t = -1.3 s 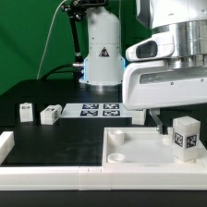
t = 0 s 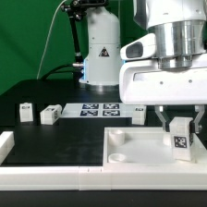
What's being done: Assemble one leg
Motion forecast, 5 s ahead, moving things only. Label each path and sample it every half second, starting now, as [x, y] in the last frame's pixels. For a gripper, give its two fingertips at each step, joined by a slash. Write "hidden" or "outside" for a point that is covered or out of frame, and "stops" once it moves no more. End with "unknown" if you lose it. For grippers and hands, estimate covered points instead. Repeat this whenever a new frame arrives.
white table leg with tags: [182, 139] [184, 139] [185, 140] stops
robot gripper: [169, 132]/[192, 133] [168, 130]/[198, 134] [168, 129]/[203, 134] [164, 128]/[205, 133] [165, 131]/[205, 128] [167, 130]/[203, 130] [170, 130]/[199, 131] [171, 129]/[197, 133] [170, 128]/[201, 134] [169, 127]/[204, 135] [167, 126]/[205, 135]

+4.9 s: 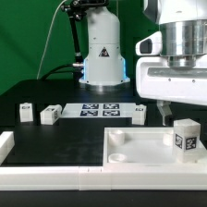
white table leg with tags: [187, 141] [187, 141] [186, 141] [186, 141] [184, 141] [184, 140] [183, 140] [184, 140] [184, 140] [184, 140] [178, 140]
white square tabletop: [157, 150] [157, 150] [157, 150] [157, 150] [157, 150] [156, 150] [156, 150] [155, 149] [155, 149] [155, 149] [148, 148]
robot gripper: [168, 126]/[205, 136] [165, 129]/[205, 130] [168, 130]/[204, 130] [173, 131]/[199, 131] [174, 128]/[195, 132] [177, 126]/[191, 133] [173, 125]/[196, 135] [164, 127]/[204, 134] [161, 129]/[205, 130] [168, 130]/[201, 131] [166, 129]/[190, 132]

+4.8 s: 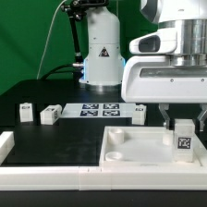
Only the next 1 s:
white table leg with tags: [184, 141] [168, 140] [162, 139]
white square tabletop: [155, 149] [137, 146] [134, 146]
robot gripper: [172, 130]/[197, 131] [156, 127]/[180, 133] [147, 125]/[174, 134]

